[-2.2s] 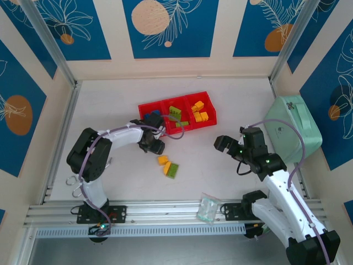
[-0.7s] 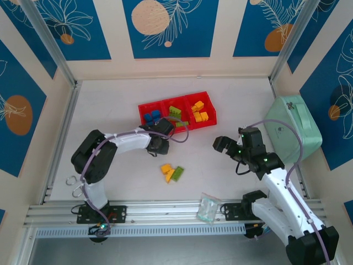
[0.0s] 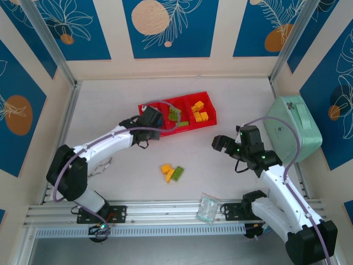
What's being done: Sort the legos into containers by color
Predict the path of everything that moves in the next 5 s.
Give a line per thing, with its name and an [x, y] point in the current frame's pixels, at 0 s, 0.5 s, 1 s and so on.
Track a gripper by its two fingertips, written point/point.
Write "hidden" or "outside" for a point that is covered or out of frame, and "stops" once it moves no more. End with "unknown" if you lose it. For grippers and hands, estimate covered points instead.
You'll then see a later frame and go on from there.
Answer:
yellow lego brick: [166, 168] [166, 168] [166, 168] [166, 168] [166, 168] [166, 168] [166, 168] [167, 162] [179, 140] [196, 115] [197, 108]
robot's left gripper: [149, 130]/[154, 130] [145, 114]/[150, 114] [143, 113]/[155, 113] [122, 123]/[143, 122] [107, 144]/[129, 143] [99, 153]/[120, 153] [100, 153]/[121, 153] [101, 153]/[122, 153] [106, 152]/[126, 153] [117, 155]/[136, 157] [118, 155]/[137, 157]
robot's right gripper: [216, 142]/[233, 149] [218, 146]/[237, 151] [218, 147]/[236, 152] [195, 149]/[213, 148] [163, 158]/[180, 152] [158, 170]/[173, 163] [161, 170]/[172, 164] [165, 167]/[171, 163] [172, 137]/[179, 135] [196, 111]/[203, 111] [193, 103]/[199, 104]

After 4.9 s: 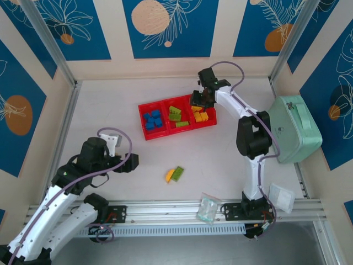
curved yellow lego brick: [170, 176] [170, 176] [170, 176] [170, 176] [170, 176] [168, 176] [164, 177] [161, 178] stops
robot's left gripper: [118, 155]/[137, 157] [117, 155]/[136, 157] [117, 154]/[135, 157] [138, 164]/[153, 170] [157, 168]/[168, 175] [163, 167]/[173, 173] [155, 165]/[164, 170] [147, 168]/[162, 173] [123, 153]/[144, 154] [77, 163]/[97, 162] [98, 166]/[118, 171]
robot's right gripper: [194, 104]/[200, 105] [192, 99]/[203, 103] [186, 100]/[201, 104] [204, 128]/[220, 131] [215, 138]/[231, 142] [215, 140]/[231, 144] [214, 140]/[230, 145] [213, 141]/[229, 146] [178, 157]/[193, 147] [155, 182]/[165, 168] [157, 185]/[164, 176]

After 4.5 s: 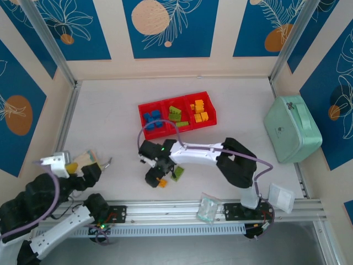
curved yellow lego brick: [159, 181] [160, 181] [163, 174] [180, 129] [197, 101] [196, 112] stops
green lego brick: [177, 173] [177, 173] [177, 173] [177, 173] [177, 173] [177, 173] [177, 173] [177, 172] [176, 164] [176, 155] [177, 132]
robot's left gripper: [78, 163]/[99, 161] [97, 166]/[116, 171] [107, 165]/[125, 172] [121, 162]/[139, 170] [122, 162]/[140, 170] [127, 164]/[145, 172] [154, 161]/[170, 170] [171, 163]/[183, 174] [174, 169]/[180, 175] [174, 142]/[179, 145] [174, 97]/[180, 99]
robot's right gripper: [155, 181]/[166, 166] [157, 185]/[164, 176] [160, 181]/[163, 176] [176, 125]/[181, 123] [194, 96]/[199, 95] [189, 102]/[206, 99] [211, 112]/[231, 114] [225, 127]/[243, 132] [224, 127]/[242, 132] [226, 127]/[244, 133] [227, 134]/[245, 141]

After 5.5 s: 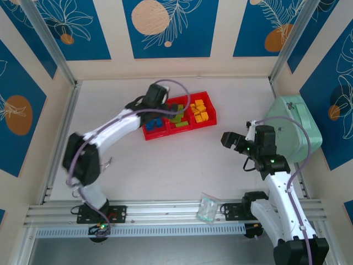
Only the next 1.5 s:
robot's left gripper: [153, 103]/[172, 108] [110, 134]/[131, 137] [95, 134]/[117, 132] [102, 130]/[121, 129]
robot's right gripper: [225, 136]/[242, 141] [223, 132]/[241, 131] [223, 125]/[241, 125] [223, 124]/[240, 123]

